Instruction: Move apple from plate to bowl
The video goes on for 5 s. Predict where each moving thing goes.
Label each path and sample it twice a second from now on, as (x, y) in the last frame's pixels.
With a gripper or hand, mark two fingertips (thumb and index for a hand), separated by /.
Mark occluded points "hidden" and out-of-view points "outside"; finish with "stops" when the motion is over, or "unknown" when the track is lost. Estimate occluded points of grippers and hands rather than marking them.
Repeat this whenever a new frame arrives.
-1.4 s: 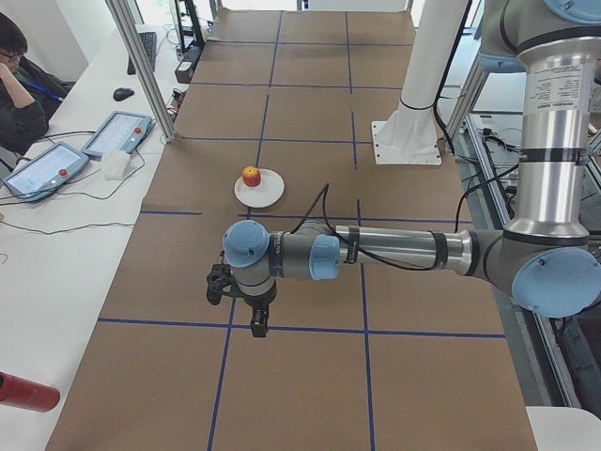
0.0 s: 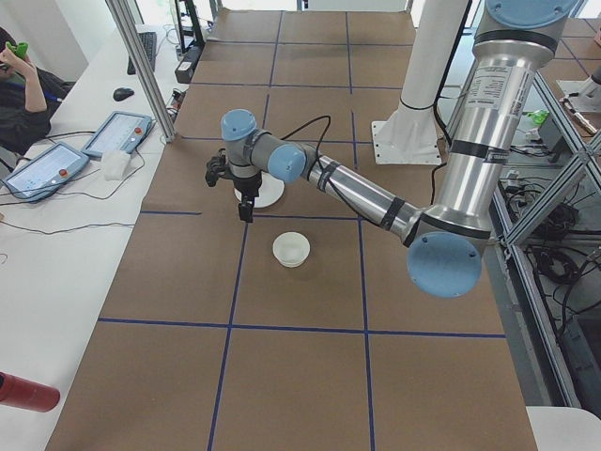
red-yellow apple: hidden hidden (252, 177) (252, 177) (252, 177) (252, 177) (251, 175) (250, 173) (262, 181) (279, 191) (287, 222)
robot gripper: (245, 222)/(248, 210) (245, 202)/(248, 192) (244, 183)/(247, 174) (246, 176)/(248, 168) (247, 179)/(250, 171) (247, 182)/(250, 174) (246, 182)/(249, 174) (245, 180)/(248, 172) (257, 188)/(260, 180) (275, 200)/(277, 191) (282, 231)/(284, 222)
human hand: (9, 49)/(2, 54) (11, 47)/(3, 51) (13, 44)/(4, 48) (19, 45)/(9, 46) (34, 53)/(29, 53) (56, 67)/(61, 69) (67, 75)/(75, 77) stops

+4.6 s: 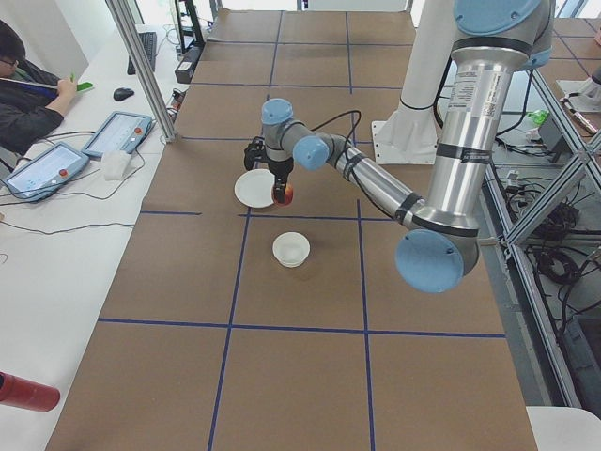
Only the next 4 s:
red-yellow apple: (283, 194) (288, 228) (289, 242) (289, 245) (288, 248) hidden hidden hidden hidden
robot gripper: (278, 202)/(280, 194) (284, 238)/(285, 228) (285, 252)/(287, 242) (285, 252)/(287, 241) (280, 263)/(282, 250) (269, 287)/(272, 273) (258, 311)/(261, 295) (257, 330)/(260, 313) (263, 342)/(267, 325)

